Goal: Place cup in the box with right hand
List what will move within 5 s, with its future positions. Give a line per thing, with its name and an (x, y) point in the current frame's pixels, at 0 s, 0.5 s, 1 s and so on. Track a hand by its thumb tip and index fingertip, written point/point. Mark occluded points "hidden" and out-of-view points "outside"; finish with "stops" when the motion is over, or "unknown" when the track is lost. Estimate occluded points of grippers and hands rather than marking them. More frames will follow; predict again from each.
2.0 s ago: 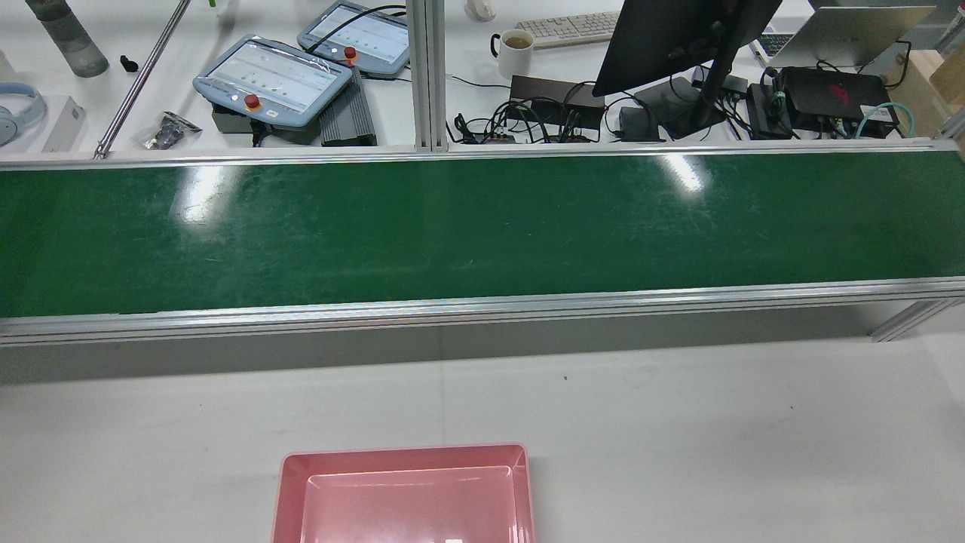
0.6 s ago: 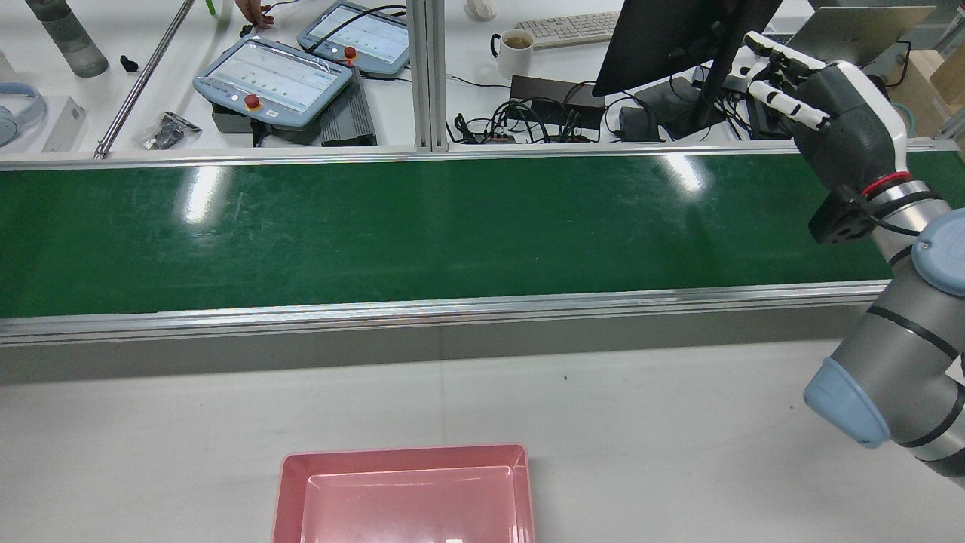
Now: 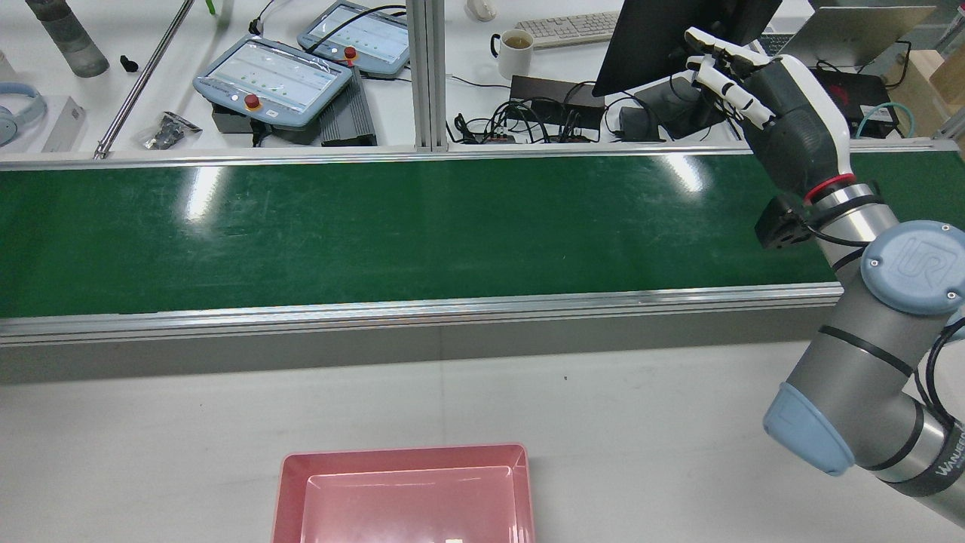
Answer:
blue plastic cup: hidden hidden hidden (0, 183) (1, 182) (19, 179) (41, 178) (65, 176) (91, 176) (118, 175) (145, 173)
five-fingered robot hand: (692, 65)/(688, 33) (698, 84)/(668, 59) (690, 143)/(673, 63) (693, 149)/(671, 74) (681, 158)/(668, 87) (679, 161)/(667, 87) (688, 163)/(673, 83) (709, 155)/(692, 74) (717, 110)/(714, 63) (728, 109)/(729, 56) (733, 113)/(734, 61)

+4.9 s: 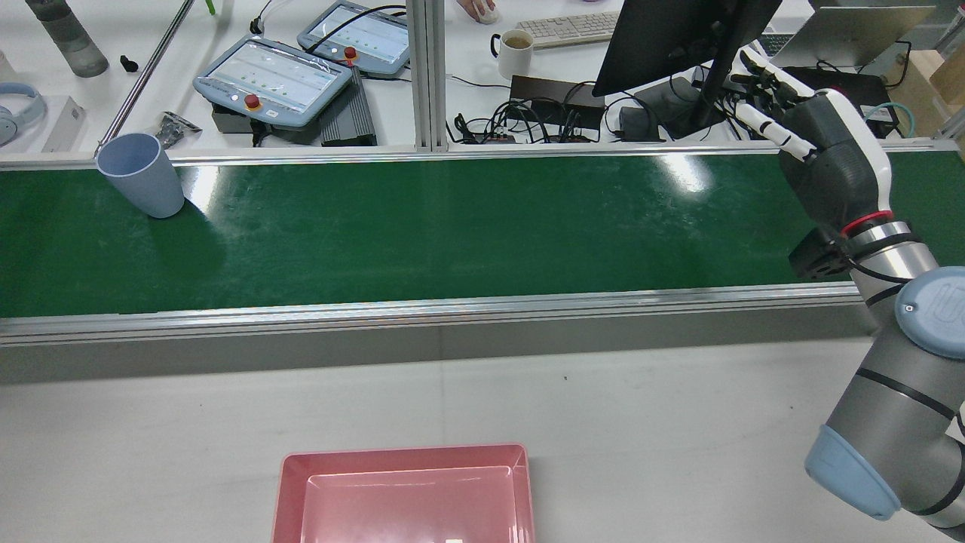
blue plastic cup: (140, 173) (165, 173) (192, 172) (219, 171) (245, 170) (271, 170) (297, 169) (323, 169) (348, 168) (374, 167) (400, 166)
five-fingered robot hand: (737, 109)/(740, 51) (713, 129)/(707, 96) (684, 134)/(681, 90) (656, 140)/(655, 83) (661, 145)/(652, 74) (658, 157)/(649, 80) (648, 164)/(642, 86) (639, 166)/(632, 90) (633, 173)/(625, 99) (628, 178)/(621, 104) (628, 178)/(620, 105)

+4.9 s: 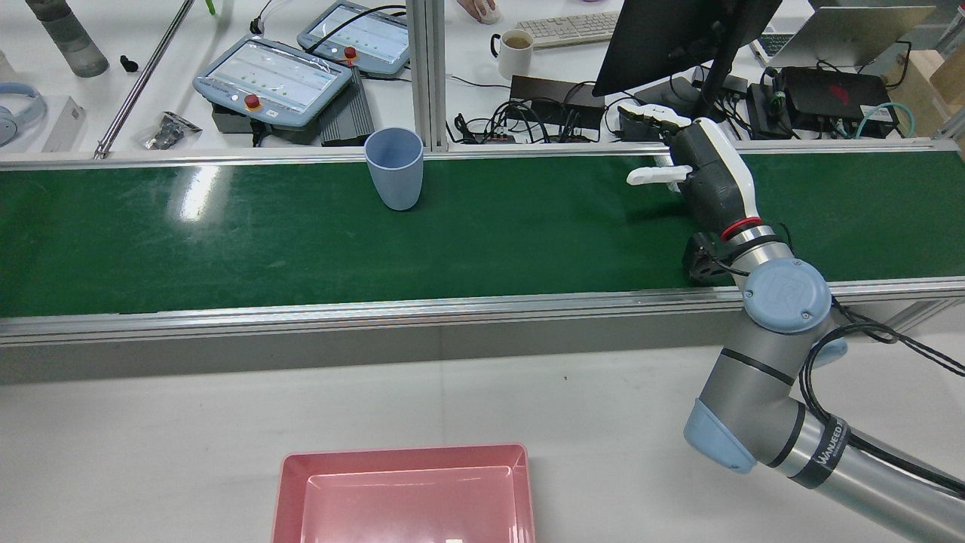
blue plastic cup: (395, 166) (422, 166) (449, 165) (475, 164) (499, 164) (523, 164) (548, 163) (572, 163) (596, 162) (620, 161) (633, 164)

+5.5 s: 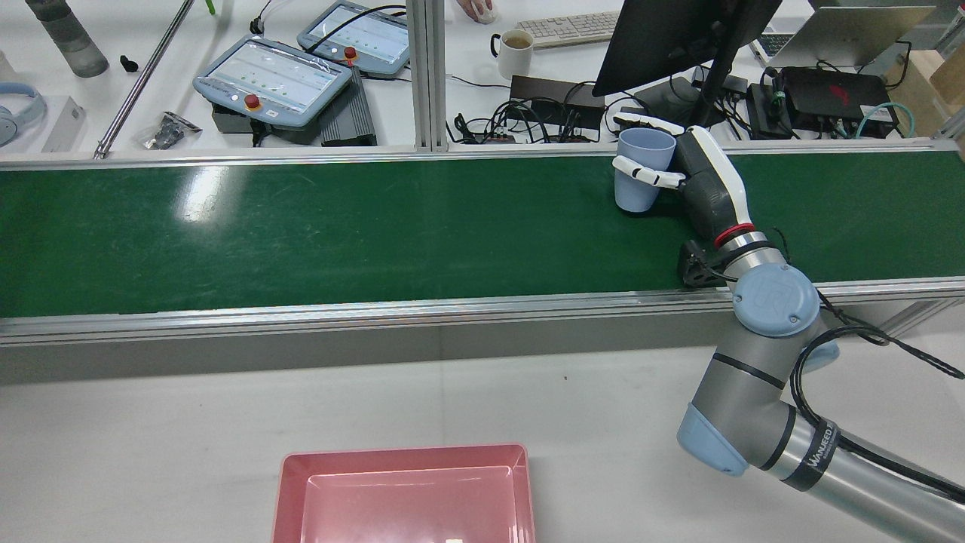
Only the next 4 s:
blue plastic cup: (642, 167) (562, 223) (482, 279) (402, 335) (376, 435) (374, 479) (340, 498) stops
five-fingered robot hand: (614, 160)/(615, 118) (535, 231)/(522, 184) (457, 303)/(428, 251) (378, 375)/(335, 318) (357, 461)/(301, 405) (384, 466)/(310, 407) (450, 418)/(388, 310) (555, 222)/(526, 152) (644, 77)/(630, 26)

